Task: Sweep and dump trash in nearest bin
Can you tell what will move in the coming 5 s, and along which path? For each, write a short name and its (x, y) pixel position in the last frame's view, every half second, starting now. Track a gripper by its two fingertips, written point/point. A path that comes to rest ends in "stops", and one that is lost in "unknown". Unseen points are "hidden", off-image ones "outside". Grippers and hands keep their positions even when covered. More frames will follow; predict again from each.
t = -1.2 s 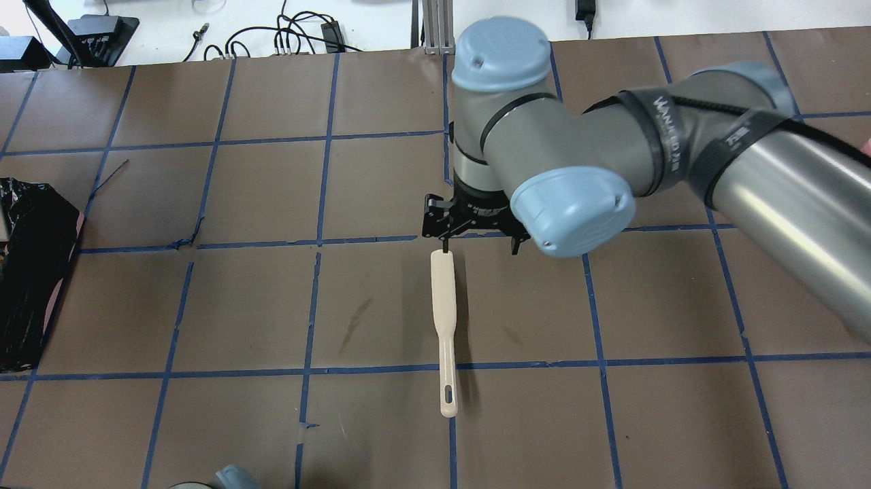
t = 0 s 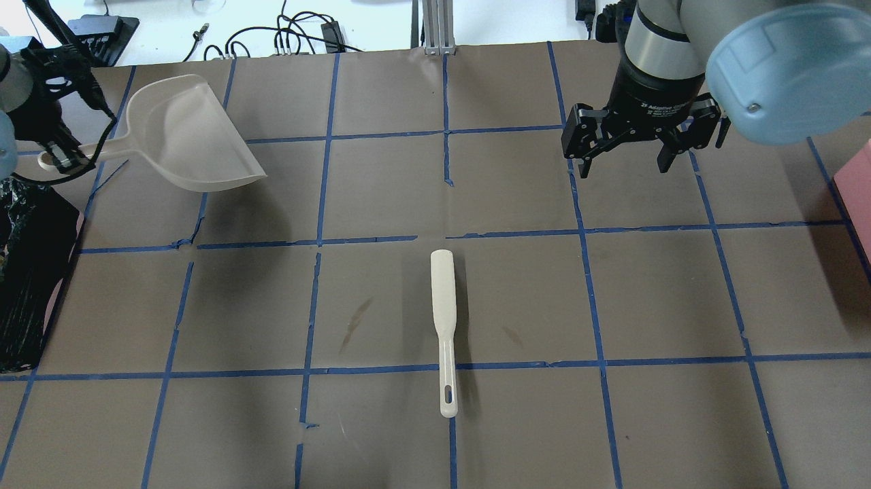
white plastic dustpan: (180, 134) (257, 131) (316, 133) (369, 142) (411, 152) (436, 161) (448, 169) (448, 176) (441, 184) stops
robot's left gripper: (81, 156)/(91, 171) (179, 166)/(193, 177) (253, 172)/(268, 179) (326, 183)/(343, 186) (374, 198)/(391, 201) (396, 209)/(413, 211) (414, 220)/(432, 222) (424, 232)/(442, 232) (417, 230)/(445, 230) (345, 197)/(401, 194) (218, 190)/(280, 187)
robot's right gripper: (584, 172)/(657, 168) (583, 187)/(654, 183) (583, 191)/(654, 186) (583, 189)/(654, 184) (591, 186)/(662, 181) (630, 180)/(702, 172) (634, 181)/(706, 173) (631, 179)/(703, 172) (630, 179)/(702, 171) (639, 180)/(711, 169) (643, 179)/(716, 167)

